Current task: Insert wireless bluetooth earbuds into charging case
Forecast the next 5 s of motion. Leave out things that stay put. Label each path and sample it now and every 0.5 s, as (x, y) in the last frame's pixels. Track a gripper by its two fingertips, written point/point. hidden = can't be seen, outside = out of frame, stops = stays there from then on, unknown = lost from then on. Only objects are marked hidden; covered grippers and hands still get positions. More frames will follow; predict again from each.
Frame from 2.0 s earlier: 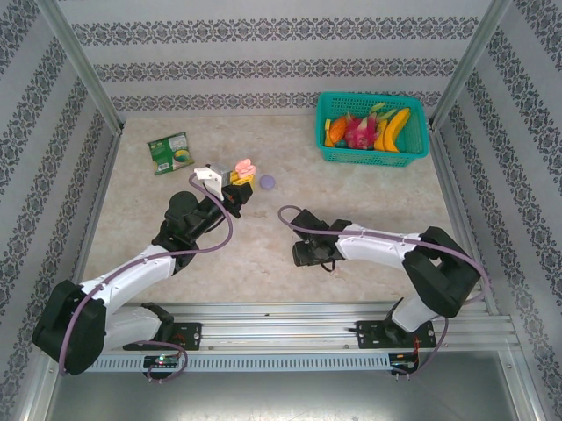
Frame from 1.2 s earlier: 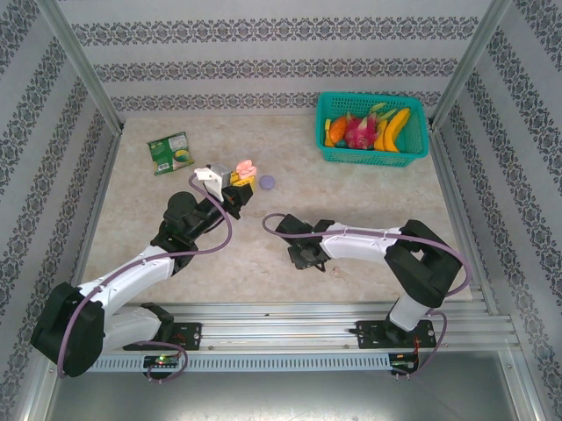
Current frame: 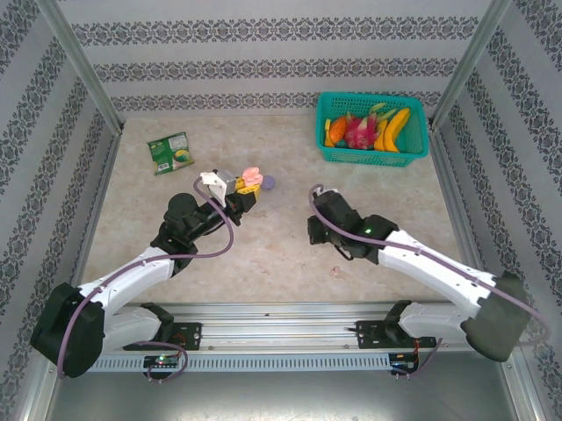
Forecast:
pink earbud charging case: (252, 176) (272, 185) (286, 175) (287, 168) (278, 185) (249, 173) (189, 151) (168, 152) stops
small pink earbud: hidden (307, 164) (293, 156) (292, 167) hidden hidden (227, 212) hidden hidden hidden hidden
robot's left gripper: (255, 181)/(259, 185) (274, 190)/(277, 195) (288, 178)/(292, 184) (289, 172)/(293, 178) (279, 189)/(283, 194) (250, 176)/(256, 180) (188, 154)/(194, 154) (170, 156)/(176, 155) stops
robot's right gripper: (312, 220)/(315, 219) (308, 164)/(311, 163) (296, 156)/(299, 154) (294, 165)/(296, 164) (321, 170)/(326, 170) (301, 191)/(315, 193) (238, 199)/(256, 202) (214, 198)/(229, 200) (220, 205)/(232, 206) stops

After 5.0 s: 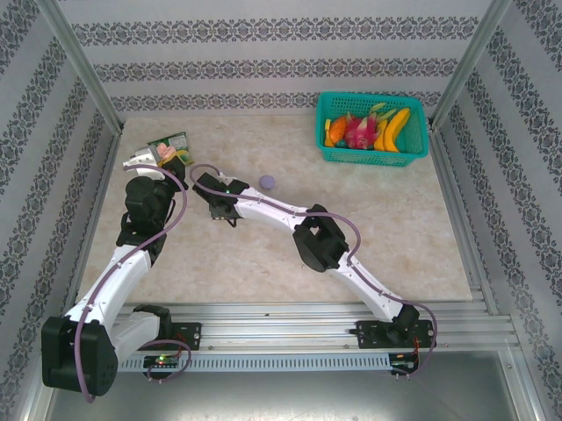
pink earbud charging case: (166, 152) (169, 152) (177, 154) (180, 155) (180, 155) (180, 155) (180, 155) (180, 155) (180, 157) (181, 161) (180, 162)
robot's left gripper: (169, 155)/(175, 154) (173, 156)/(179, 154) (182, 158)/(187, 157) (185, 159)/(189, 158) (185, 159)/(190, 158) (185, 159)/(190, 158) (185, 159)/(190, 158) (185, 159)/(190, 158) (186, 163)/(191, 161) stops
robot's right gripper: (224, 207)/(229, 207) (245, 214)/(249, 213) (275, 229)/(278, 228) (270, 232)/(285, 231) (258, 236)/(274, 237) (256, 240)/(271, 242) (258, 239)/(273, 241) (265, 232)/(279, 235) (274, 227)/(289, 229) (270, 232)/(284, 236) (268, 232)/(280, 235)

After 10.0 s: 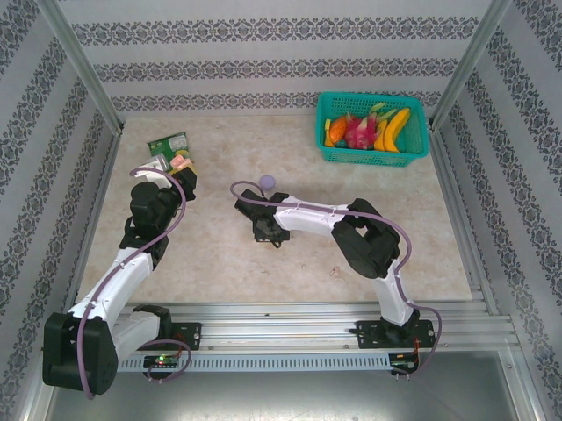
pink earbud charging case: (180, 163) (196, 171) (211, 178) (249, 190) (273, 181) (285, 173) (287, 171) stops
robot's left gripper: (185, 167)/(190, 166) (186, 167)/(191, 166) (209, 181)/(213, 181) (250, 195)/(254, 199) (275, 183)/(279, 188) (288, 178)/(292, 182) stops
robot's right gripper: (267, 233)/(273, 233) (274, 226)/(280, 226) (292, 195)/(298, 197) (303, 162)/(309, 164) (300, 158)/(305, 160) (292, 158)/(297, 159) (291, 162)/(296, 163) (293, 162)/(298, 163) (293, 161)/(297, 163) (294, 163)/(297, 164) (294, 168)/(298, 168)

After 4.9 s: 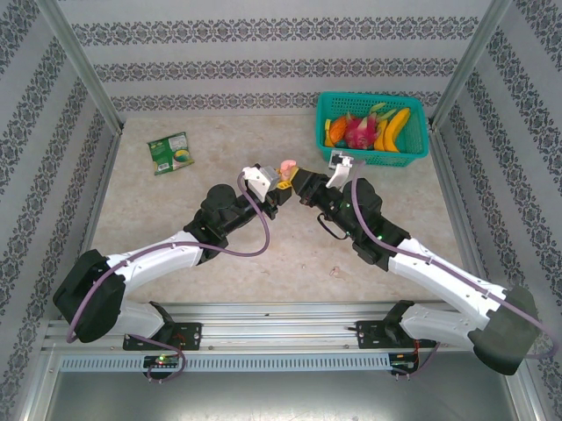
pink earbud charging case: (288, 169) (288, 169) (287, 169) (286, 167) (287, 179) (288, 192) hidden hidden hidden hidden hidden
robot's left gripper: (290, 174)/(294, 178) (289, 174)/(293, 178) (289, 174)/(293, 178) (289, 172)/(293, 177) (290, 184)/(294, 189) (289, 200)/(292, 205) stops
robot's right gripper: (294, 167)/(298, 168) (288, 167)/(295, 168) (285, 168)/(298, 170) (291, 167)/(305, 171) (305, 163)/(319, 168) (299, 186)/(314, 192) (281, 194)/(297, 199) stops

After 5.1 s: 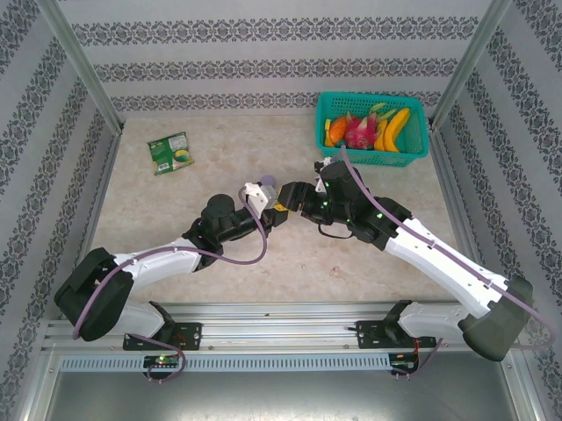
robot's left gripper: (290, 200)/(293, 204) (289, 197)/(292, 201) (287, 193)/(290, 197) (288, 192)/(291, 197) (289, 193)/(292, 197) (289, 193)/(292, 198) (287, 192)/(290, 196) (279, 197)/(282, 201) stops
robot's right gripper: (279, 193)/(293, 200) (276, 190)/(290, 198) (273, 186)/(287, 194) (275, 185)/(289, 193) (276, 186)/(290, 195) (276, 186)/(290, 194) (274, 184)/(288, 192) (290, 186)/(303, 191) (303, 190)/(308, 191) (295, 199)/(296, 199) (284, 200)/(285, 201)

